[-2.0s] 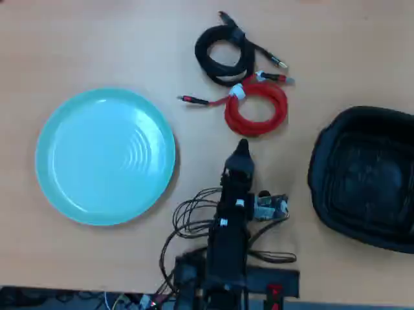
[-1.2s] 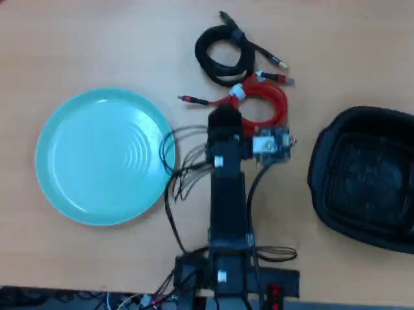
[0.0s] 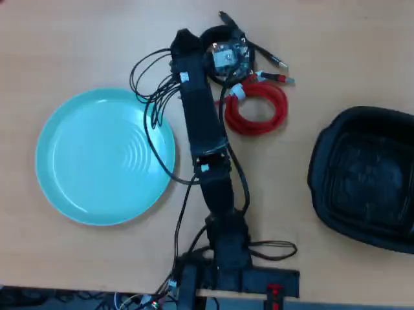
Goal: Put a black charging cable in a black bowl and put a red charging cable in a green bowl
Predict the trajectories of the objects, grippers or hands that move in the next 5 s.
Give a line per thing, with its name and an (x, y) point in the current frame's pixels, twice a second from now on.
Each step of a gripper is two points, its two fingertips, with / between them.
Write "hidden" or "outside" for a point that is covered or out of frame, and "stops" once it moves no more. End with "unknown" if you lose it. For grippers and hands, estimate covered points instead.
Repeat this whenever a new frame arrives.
black coiled charging cable: (228, 53) (228, 53) (228, 53) (228, 53) (228, 53) (228, 53) (228, 53) (228, 53) (223, 55) (217, 57) (207, 57)
black robot gripper: (184, 30)/(193, 66) (180, 10)/(191, 59) (191, 14)/(200, 62) (195, 23)/(203, 70) (199, 32)/(206, 77) (203, 43)/(210, 83) (209, 54)/(213, 88) (212, 63)/(215, 90) (213, 71)/(215, 90) (212, 76)/(214, 90) (208, 77)/(210, 89)

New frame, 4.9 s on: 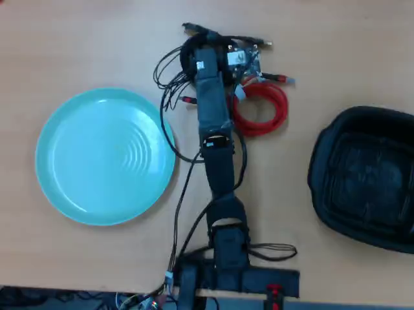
black coiled charging cable: (211, 58) (193, 52) (167, 44) (170, 54) (174, 50) (184, 58) (197, 90) (208, 127) (214, 132) (233, 112) (208, 110)
black robot gripper: (211, 78)/(213, 90) (198, 74)/(201, 85) (175, 67)/(179, 78) (178, 75)/(181, 86) (180, 72)/(183, 83) (187, 79)/(190, 92) (199, 111)/(202, 124) (211, 148)/(213, 158) (215, 151)/(217, 161) (230, 130)/(230, 143) (209, 130)/(211, 143)

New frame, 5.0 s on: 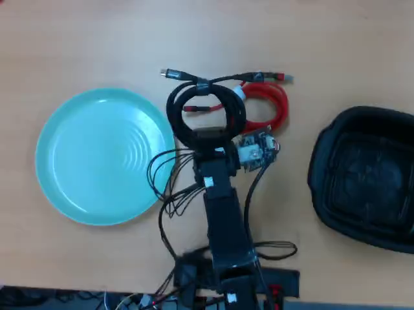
black coiled charging cable: (208, 110) (170, 127) (132, 144) (114, 148) (100, 147) (90, 147) stops
black robot gripper: (209, 130)/(211, 143) (177, 146)/(181, 156) (144, 161)/(152, 169) (123, 160)/(135, 170) (105, 154)/(123, 168) (90, 142)/(114, 163) (85, 111)/(117, 146) (81, 122)/(114, 153) (77, 132)/(111, 160) (76, 141)/(109, 165) (79, 146)/(110, 166)

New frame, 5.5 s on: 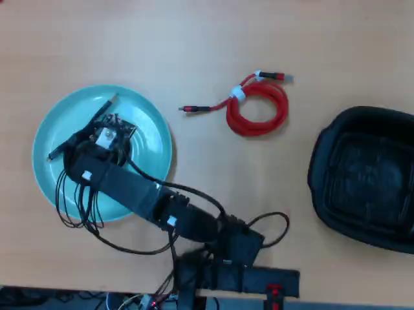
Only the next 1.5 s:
black coiled charging cable: (91, 147) (101, 150) (112, 154) (120, 157)
black robot gripper: (82, 151)/(111, 168) (94, 153)/(118, 168) (106, 154)/(126, 167) (116, 155)/(132, 167)

